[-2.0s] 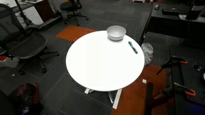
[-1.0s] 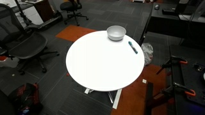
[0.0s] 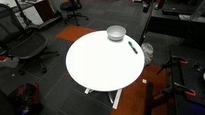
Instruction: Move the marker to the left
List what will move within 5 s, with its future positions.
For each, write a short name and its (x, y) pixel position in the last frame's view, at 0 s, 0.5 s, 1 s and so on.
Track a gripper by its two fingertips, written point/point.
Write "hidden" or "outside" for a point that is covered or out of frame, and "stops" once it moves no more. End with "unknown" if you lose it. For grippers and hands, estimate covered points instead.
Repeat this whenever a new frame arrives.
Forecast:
gripper: (158, 8)/(145, 12) (156, 19)/(143, 22) (151, 25)/(138, 27) (147, 32)/(136, 34) (145, 35)/(133, 37) (143, 38)/(132, 40) (142, 40)/(131, 42) (141, 42)/(131, 44) (140, 44)/(130, 46) (138, 45)/(130, 48) (134, 47)/(131, 47)

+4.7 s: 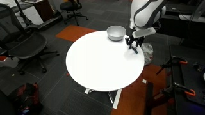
teal marker: (133, 47) (130, 47) (128, 47) (124, 47) (116, 49) (107, 54) (100, 59) (94, 61) (92, 63) (91, 63) (90, 63)
gripper: (137, 46)/(130, 48) (134, 47)/(132, 47) (130, 47)/(128, 47) (124, 45)/(122, 46) (115, 46)/(113, 47) (106, 52)/(104, 53) (99, 57)/(97, 58) (94, 59)/(92, 59) (94, 58)/(88, 60) (97, 56)/(86, 61) (96, 52)/(85, 58)

